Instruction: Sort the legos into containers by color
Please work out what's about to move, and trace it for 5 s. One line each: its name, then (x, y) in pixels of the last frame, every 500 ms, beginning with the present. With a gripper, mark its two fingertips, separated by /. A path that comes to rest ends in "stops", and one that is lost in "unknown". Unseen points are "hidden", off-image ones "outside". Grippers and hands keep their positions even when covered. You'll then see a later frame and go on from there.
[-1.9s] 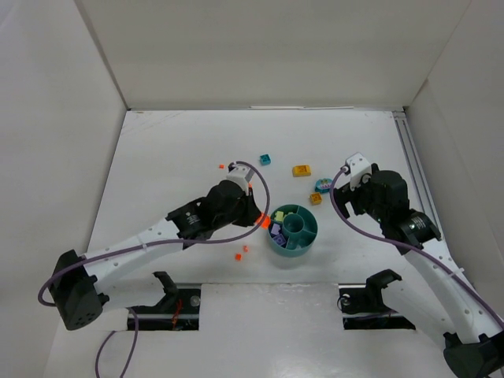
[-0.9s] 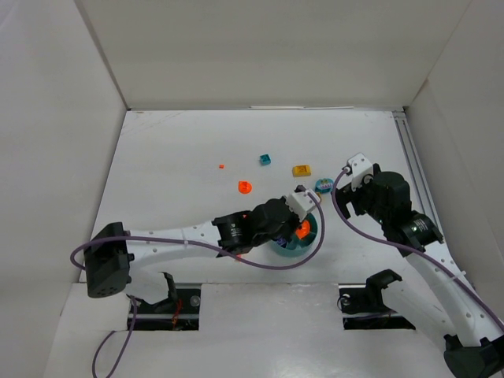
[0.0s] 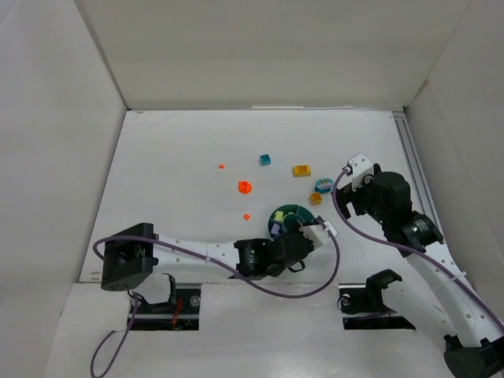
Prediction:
robot's left gripper: (309, 229)/(310, 230) (303, 226)/(304, 227) (297, 225)/(298, 226) (293, 223)/(298, 227) (264, 198)/(297, 207) (197, 188)/(220, 172) (180, 203)/(200, 184) stops
robot's right gripper: (337, 199)/(362, 183) (337, 199)/(362, 183) (337, 199)/(362, 183) (337, 199)/(362, 183) (336, 199)/(361, 183) (292, 189)/(310, 167) (246, 182)/(252, 165) (244, 184)/(247, 174) (244, 187)/(247, 177) (245, 186)/(246, 181) (244, 185)/(244, 185)

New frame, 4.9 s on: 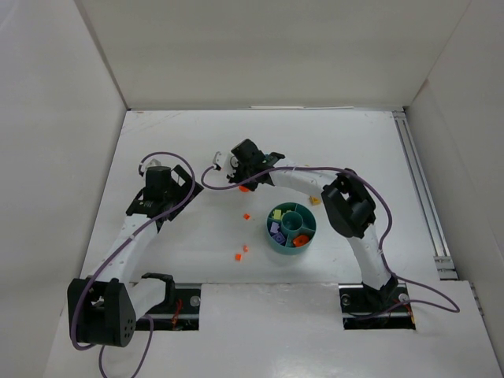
round orange lego piece: (245, 187) (245, 187) (245, 187) (244, 186) (243, 186) (237, 190) (236, 193) (236, 194) hidden (235, 193) (238, 191)
robot's right gripper: (244, 185)/(245, 184) (244, 184)/(244, 184) (241, 181)/(242, 177) (245, 184)/(247, 179) (243, 185)/(246, 177) (238, 190)/(242, 175) (239, 195)/(241, 177) (236, 199)/(237, 180) (237, 202)/(237, 185) (236, 196)/(236, 188) (237, 194)/(237, 185)

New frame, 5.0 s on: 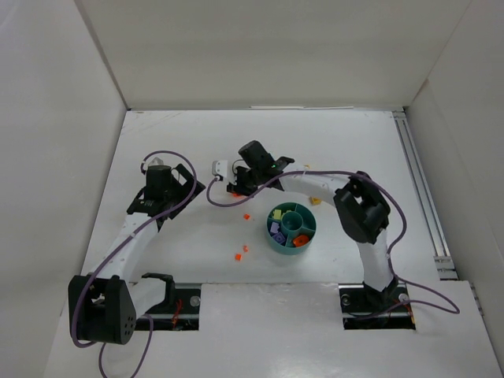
round orange lego piece: (237, 191) (274, 204) (298, 215) (298, 224) (298, 232) (298, 238) stops
robot's left gripper: (184, 204)/(203, 186) (185, 203)/(205, 185) (187, 201)/(207, 185) (185, 202)/(205, 185) (185, 203)/(205, 186) (198, 195)/(218, 181) (214, 164)/(225, 158) (217, 167)/(225, 163) stops
robot's right gripper: (237, 194)/(237, 185) (264, 192)/(267, 181) (299, 226)/(304, 216) (299, 240)/(304, 231) (296, 245)/(306, 226) (305, 208)/(327, 187) (343, 189)/(370, 180) (349, 190)/(375, 181) (350, 189)/(377, 180) stops

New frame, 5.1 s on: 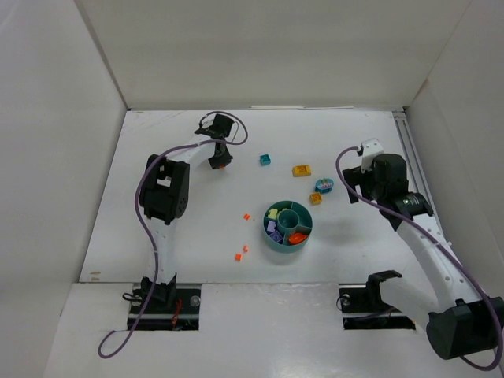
robot's left gripper: (220, 167)/(224, 166) (235, 164)/(239, 163) (283, 205)/(287, 205) (293, 233)/(299, 234) (277, 222)/(308, 228) (190, 205)/(212, 186) (183, 215)/(206, 196) stops
robot's right gripper: (352, 187)/(379, 179) (352, 187)/(379, 178) (354, 182)/(382, 174) (353, 182)/(381, 173) (348, 183)/(376, 171) (275, 231)/(284, 203) (249, 258)/(249, 232) (243, 258)/(241, 236) (242, 254)/(241, 235) (243, 252)/(242, 237) (246, 248)/(245, 243)

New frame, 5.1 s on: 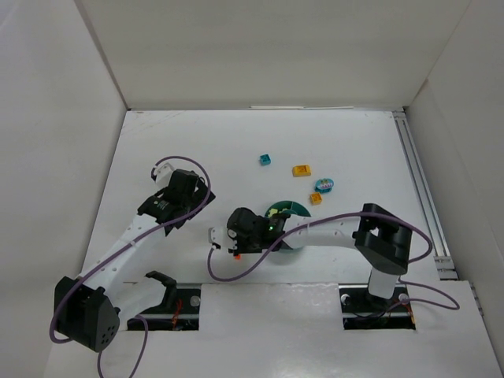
small square orange lego: (237, 257) (237, 257) (237, 257) (237, 257) (237, 257) hidden hidden hidden hidden (296, 239) (293, 240)
robot's left gripper: (187, 214)/(210, 196) (190, 213)/(213, 196) (196, 210)/(220, 195) (203, 212)/(228, 200) (233, 241)/(252, 239) (232, 256)/(243, 254) (233, 258)/(237, 258) (258, 235)/(261, 235) (296, 221)/(299, 222) (294, 223)/(304, 227) (284, 215)/(307, 224)
robot's right gripper: (246, 246)/(245, 242) (251, 228)/(252, 223) (300, 222)/(302, 217) (297, 233)/(302, 217) (332, 201)/(357, 186) (352, 194)/(381, 184) (353, 195)/(381, 185) (354, 194)/(382, 184) (354, 194)/(383, 184) (354, 194)/(383, 184) (347, 195)/(374, 181)

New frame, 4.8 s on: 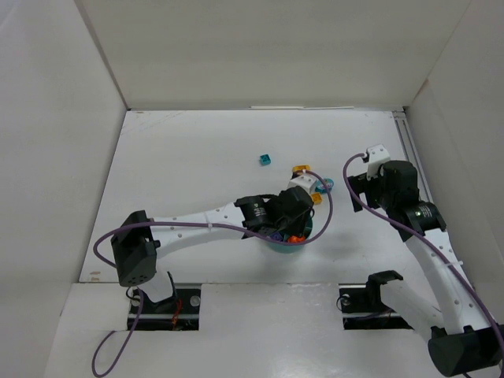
robot's left gripper: (294, 222)/(304, 227) (227, 202)/(255, 195) (184, 215)/(205, 196) (185, 218)/(207, 200) (179, 220)/(202, 202) stops
robot's right gripper: (354, 194)/(383, 184) (320, 200)/(340, 177) (252, 213)/(257, 190) (244, 217)/(247, 200) (243, 219)/(246, 204) (247, 224)/(250, 209) (246, 221)/(249, 208) (246, 216)/(246, 213) (243, 203)/(244, 199) (246, 222)/(250, 211) (248, 217)/(253, 208)

